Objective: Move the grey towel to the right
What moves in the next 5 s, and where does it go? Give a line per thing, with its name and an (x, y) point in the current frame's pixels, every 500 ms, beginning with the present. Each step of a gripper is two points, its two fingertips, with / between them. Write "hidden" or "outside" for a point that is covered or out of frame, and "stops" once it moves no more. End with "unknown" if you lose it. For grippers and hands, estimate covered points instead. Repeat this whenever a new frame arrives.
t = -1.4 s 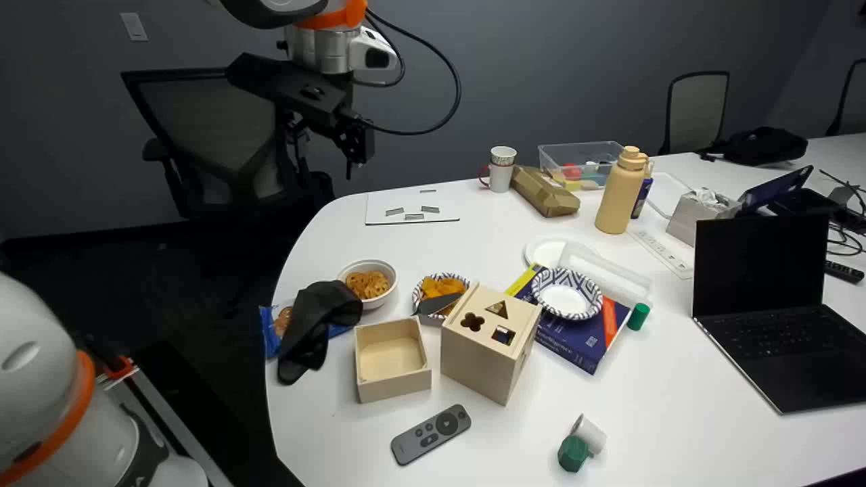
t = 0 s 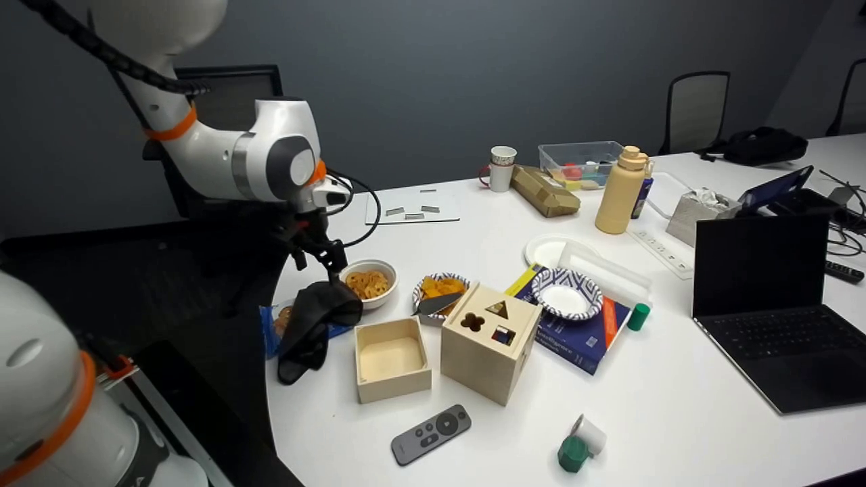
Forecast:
dark grey towel: (315, 326) (313, 324) (311, 323) (327, 320) (379, 313) (432, 307) (486, 333) (503, 399) (495, 444) (514, 431) (532, 418)
gripper: (334, 280)/(303, 267) (334, 300)/(310, 283) (323, 300)/(315, 292) (317, 285)/(316, 283) (345, 250)/(345, 249) (424, 249)/(424, 248) (502, 308)/(501, 305) (518, 371)/(517, 367) (504, 414)/(503, 409) (533, 395)/(531, 391) (560, 378)/(553, 362)

